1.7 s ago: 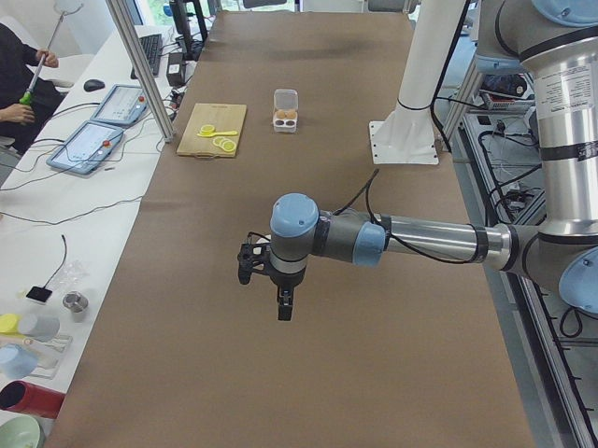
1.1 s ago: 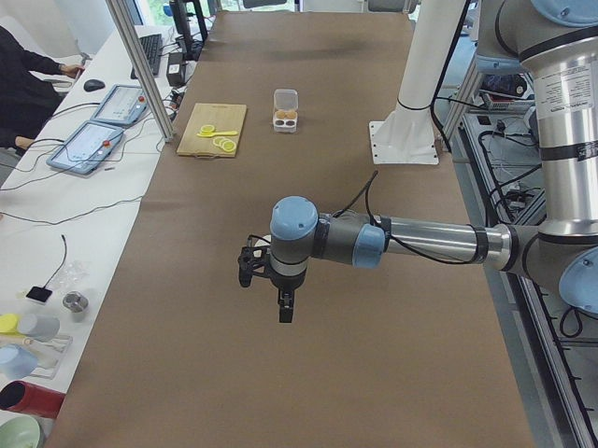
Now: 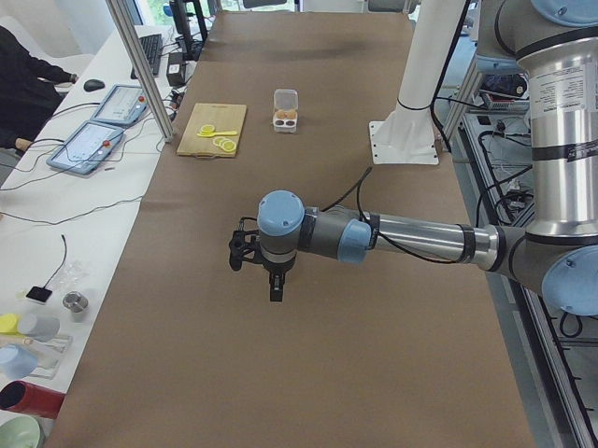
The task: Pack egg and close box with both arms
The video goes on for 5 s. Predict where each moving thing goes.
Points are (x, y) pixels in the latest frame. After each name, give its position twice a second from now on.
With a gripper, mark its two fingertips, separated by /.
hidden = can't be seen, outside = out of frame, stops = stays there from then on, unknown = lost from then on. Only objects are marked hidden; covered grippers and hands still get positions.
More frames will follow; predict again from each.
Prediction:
robot's left gripper: (277, 297)/(280, 264) (254, 273)/(260, 242) (250, 254)/(252, 226) (253, 253)/(256, 230) (260, 255)/(264, 234) (266, 257)/(270, 238) (268, 260)/(272, 242) (269, 263)/(273, 246) stops

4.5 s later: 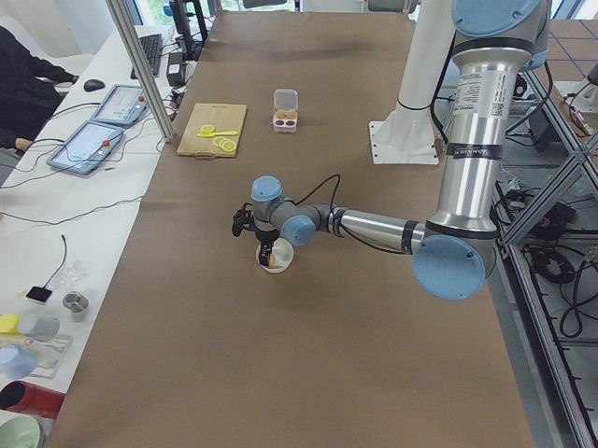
brown egg: (268, 259) (269, 259) (269, 259) (270, 257) (270, 254) (270, 253) (276, 250) (272, 230) (264, 183) (269, 137) (279, 122)
robot's left gripper: (266, 265)/(270, 248) (266, 265)/(270, 247) (267, 265)/(271, 247) (268, 263)/(271, 250) (268, 261)/(271, 250) (268, 261)/(271, 250) (273, 260)/(276, 249) (274, 239)/(277, 228) (247, 179)/(250, 168) (268, 137)/(270, 127) (280, 130)/(282, 121)

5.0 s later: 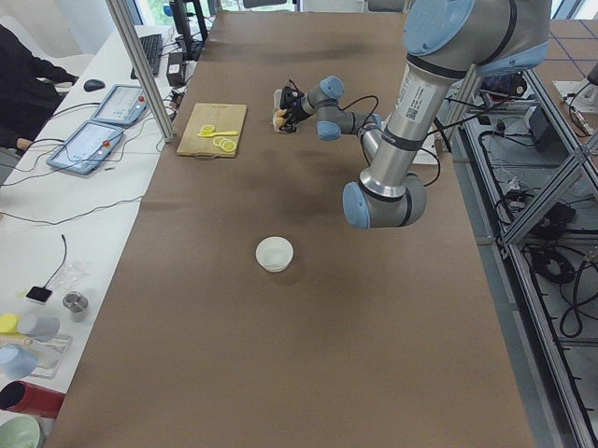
robot's left gripper: (281, 130)/(282, 120) (283, 121)/(284, 111) (283, 120)/(284, 110) (283, 123)/(285, 107) (279, 118)/(281, 100) (261, 128)/(263, 109) (260, 127)/(260, 106) (259, 126)/(257, 104) (258, 131)/(256, 109) stops
robot's right gripper: (293, 6)/(293, 0) (292, 6)/outside (291, 5)/outside (291, 5)/outside (290, 6)/(290, 0) (286, 14)/(285, 9) (285, 39)/(285, 36) (291, 74)/(292, 72) (296, 86)/(296, 86) (296, 92)/(296, 92) (291, 96)/(291, 96)

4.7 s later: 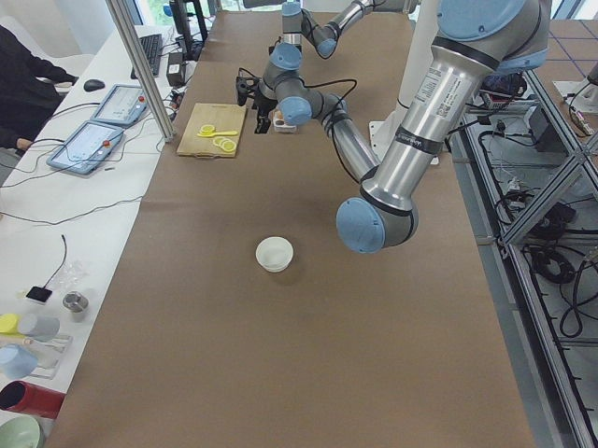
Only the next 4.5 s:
robot's left gripper: (256, 134)/(254, 111) (255, 134)/(253, 112) (255, 133)/(252, 111) (254, 149)/(251, 126) (240, 191)/(242, 168) (237, 265)/(244, 237) (259, 326)/(265, 293) (267, 343)/(271, 310) (265, 333)/(267, 299) (263, 329)/(266, 295)
robot's right gripper: (295, 94)/(295, 94) (287, 100)/(287, 100) (284, 105)/(284, 105) (267, 87)/(268, 86) (253, 55)/(257, 51) (257, 23)/(258, 15) (279, 13)/(278, 5) (289, 12)/(289, 5) stops

